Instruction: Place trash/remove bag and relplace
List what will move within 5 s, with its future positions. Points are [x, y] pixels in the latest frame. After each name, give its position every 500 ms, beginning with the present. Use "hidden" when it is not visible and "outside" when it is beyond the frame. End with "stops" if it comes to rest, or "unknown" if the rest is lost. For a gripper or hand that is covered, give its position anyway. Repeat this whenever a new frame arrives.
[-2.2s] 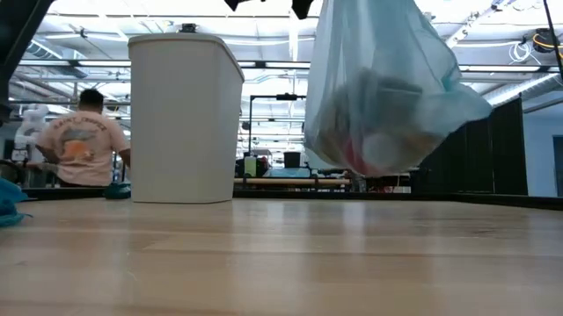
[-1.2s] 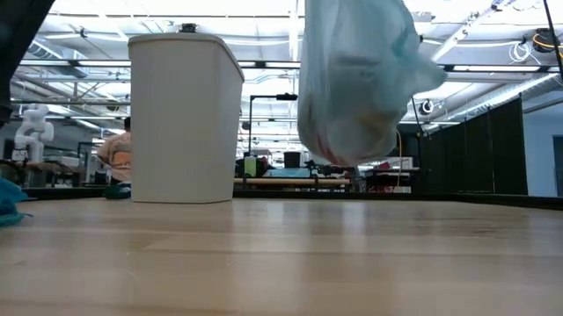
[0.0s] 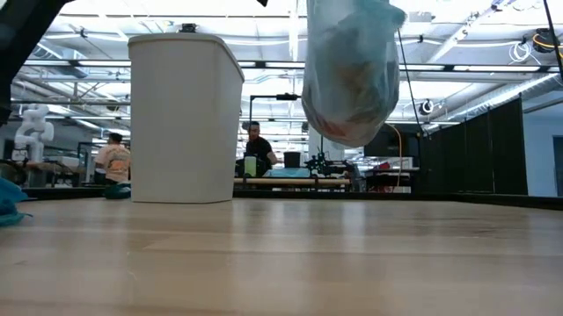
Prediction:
translucent light blue trash bag with trash: [352, 67] [350, 68] [347, 68] [324, 75] [300, 81] [307, 76] [303, 64] [304, 66] [302, 76] [297, 74] [277, 69]

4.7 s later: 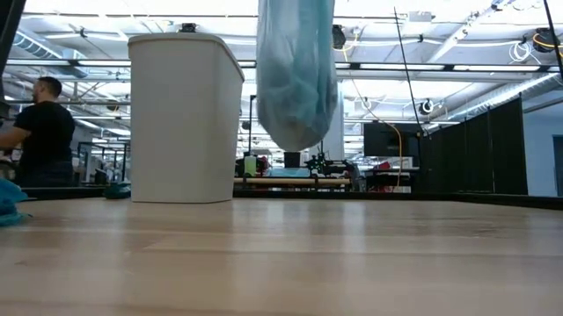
translucent light blue trash bag with trash: [296, 70] [264, 68] [287, 77] [298, 84] [308, 92] [329, 70] [352, 42] [440, 46] [350, 105] [394, 94] [431, 85]

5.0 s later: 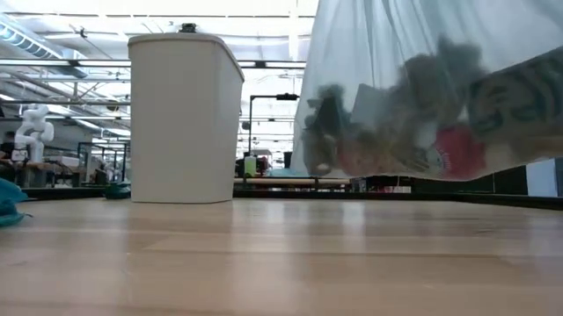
translucent light blue trash bag with trash: [435, 84] [367, 97] [379, 99] [379, 97] [363, 92] [344, 106] [364, 117] [345, 108] [359, 110] stops

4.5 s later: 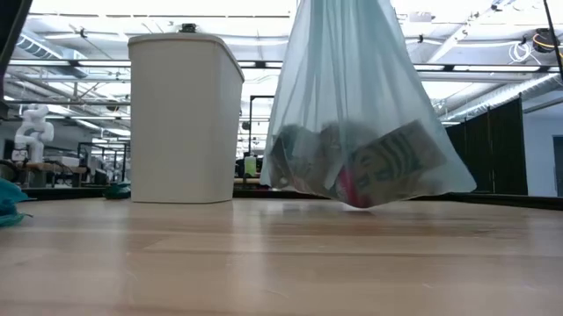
translucent light blue trash bag with trash: [358, 112] [359, 108] [361, 104] [364, 104] [388, 95] [403, 79] [375, 66] [369, 59] [379, 55] [390, 50] [393, 50]

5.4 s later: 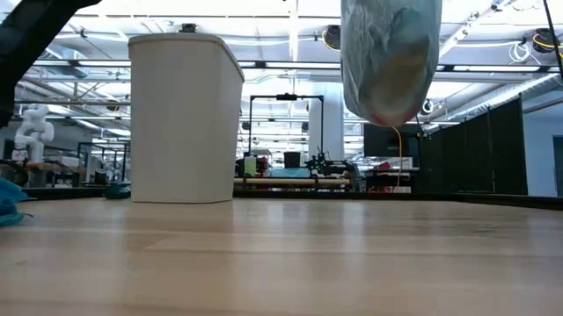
translucent light blue trash bag with trash: [391, 54] [391, 49] [388, 49] [383, 51] [363, 56] [339, 62] [315, 69] [306, 76] [285, 84] [335, 86] [370, 100]

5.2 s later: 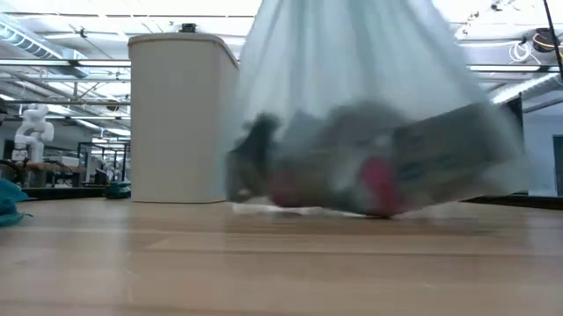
translucent light blue trash bag with trash: [365, 111] [316, 118] [304, 104] [330, 82] [375, 112] [373, 114] [362, 112] [333, 104] [357, 107] [366, 111] [340, 112]

